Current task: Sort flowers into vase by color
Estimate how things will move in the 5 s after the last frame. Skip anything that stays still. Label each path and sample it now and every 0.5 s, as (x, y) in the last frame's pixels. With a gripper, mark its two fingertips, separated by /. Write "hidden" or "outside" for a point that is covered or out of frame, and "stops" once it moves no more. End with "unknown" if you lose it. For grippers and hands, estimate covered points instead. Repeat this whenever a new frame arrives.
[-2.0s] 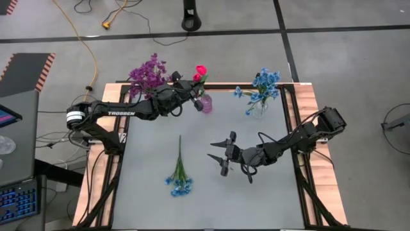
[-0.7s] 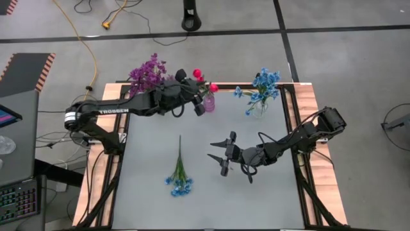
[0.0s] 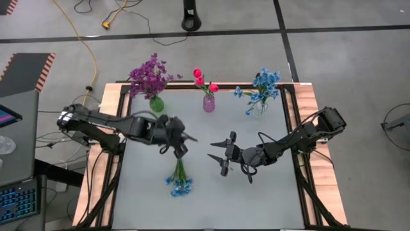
blue flower bunch: (179, 176) (179, 176) (180, 176) (180, 175) (179, 174) (183, 172) (190, 169) (197, 170) (203, 170) (207, 171) (209, 170)
robot's left gripper: (184, 132)/(187, 137) (176, 158)/(180, 162) (177, 166)/(182, 170) (178, 166)/(182, 169) (179, 167)/(181, 169) (187, 168)/(187, 168) (196, 165)/(196, 165) (204, 166)/(204, 166) (210, 166)/(210, 166) (214, 166)/(214, 166) (215, 165)/(216, 166)
robot's right gripper: (208, 154)/(211, 144) (208, 154)/(211, 144) (208, 154)/(211, 144) (208, 154)/(211, 144) (208, 154)/(211, 144) (208, 166)/(208, 155) (211, 173)/(210, 162) (213, 171)/(212, 161) (214, 169)/(212, 160) (215, 167)/(213, 159) (214, 163)/(214, 162)

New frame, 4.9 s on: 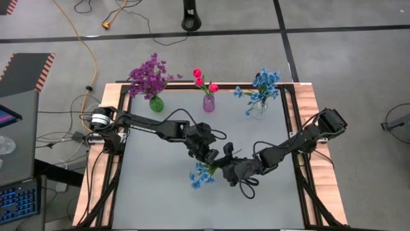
blue flower bunch: (209, 170) (210, 172) (222, 163) (236, 151) (258, 129) (274, 100) (285, 97) (290, 93) (290, 88) (291, 85) (287, 84)
robot's left gripper: (215, 166)/(216, 166) (216, 167)/(218, 168) (214, 164)/(215, 167) (201, 156)/(202, 162) (197, 164)/(197, 170) (196, 163)/(195, 168) (197, 162)/(196, 168) (199, 157)/(198, 163) (199, 157)/(198, 162) (199, 153)/(199, 159) (200, 151)/(200, 156)
robot's right gripper: (214, 163)/(214, 161) (214, 165)/(214, 164) (219, 166)/(218, 165) (232, 153)/(232, 152) (248, 129)/(248, 128) (263, 102)/(264, 101) (274, 95)/(275, 95) (275, 90)/(276, 89) (277, 85)/(278, 85) (280, 83)/(281, 83) (280, 81)/(281, 81)

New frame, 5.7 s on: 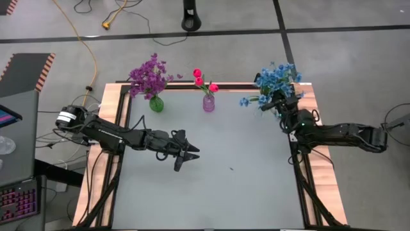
blue flower bunch: (281, 83) (279, 86) (278, 88) (279, 88) (280, 90) (280, 92) (282, 93) (282, 94) (280, 95) (279, 96) (278, 98)
robot's right gripper: (273, 85)/(274, 85) (269, 88)/(270, 88) (267, 89)/(272, 87) (269, 90)/(277, 89) (273, 90)/(281, 90) (275, 92)/(283, 91) (277, 92)/(285, 91) (277, 97)/(286, 96) (273, 98)/(282, 97) (270, 101)/(278, 98) (265, 106)/(272, 102)

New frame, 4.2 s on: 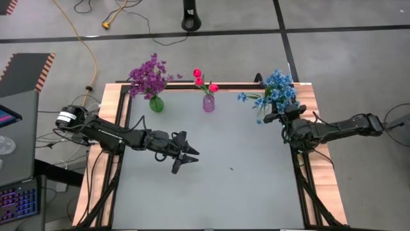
robot's left gripper: (199, 155)/(199, 160) (199, 155)/(199, 160) (199, 155)/(199, 160) (199, 154)/(198, 160) (189, 149)/(188, 155) (178, 144)/(177, 150) (177, 143)/(177, 149) (172, 134)/(173, 140) (167, 130)/(168, 135) (166, 126)/(166, 131) (165, 124)/(166, 129)
robot's right gripper: (272, 99)/(280, 97) (267, 104)/(275, 101) (264, 110)/(271, 106) (264, 122)/(269, 117) (264, 136)/(266, 131) (263, 142)/(263, 142) (261, 143)/(261, 143) (255, 144)/(255, 144) (257, 138)/(257, 138) stops

